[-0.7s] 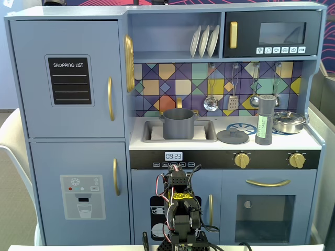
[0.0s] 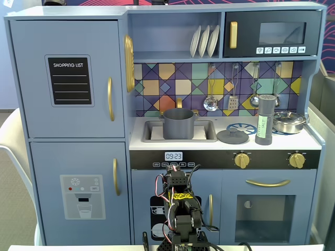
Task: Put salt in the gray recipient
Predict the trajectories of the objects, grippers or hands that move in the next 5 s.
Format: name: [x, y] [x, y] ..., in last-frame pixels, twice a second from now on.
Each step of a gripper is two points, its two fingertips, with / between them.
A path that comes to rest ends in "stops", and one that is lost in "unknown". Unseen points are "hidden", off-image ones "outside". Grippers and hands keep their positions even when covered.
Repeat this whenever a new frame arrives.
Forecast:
gray salt shaker with green label: [265, 120] [265, 120] [265, 120] [265, 120] [265, 117] [264, 113] [263, 109] [217, 96] [180, 86] [165, 83] [165, 85]
black robot gripper: [173, 170]/[176, 170] [200, 158]/[208, 159] [227, 138]/[241, 139] [249, 121]/[265, 122] [256, 115]/[272, 117] [258, 111]/[273, 114] [259, 107]/[273, 111] [217, 89]/[220, 100] [184, 78]/[178, 93] [171, 77]/[160, 91] [172, 80]/[160, 93]

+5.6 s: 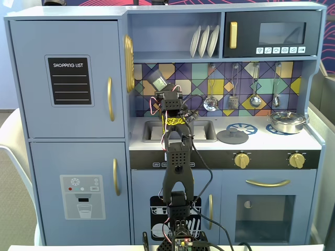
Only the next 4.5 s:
gray salt shaker with green label: [165, 89] [200, 97] [235, 105] [264, 113] [266, 119] stops
black robot gripper: [173, 85]/[160, 96] [203, 92]/[202, 99] [234, 100]/[243, 102] [259, 108]/[277, 106] [261, 115]/[277, 115] [258, 115]/[276, 116] [229, 124]/[248, 126] [198, 144]/[213, 145] [177, 165]/[183, 165] [173, 170]/[177, 170]

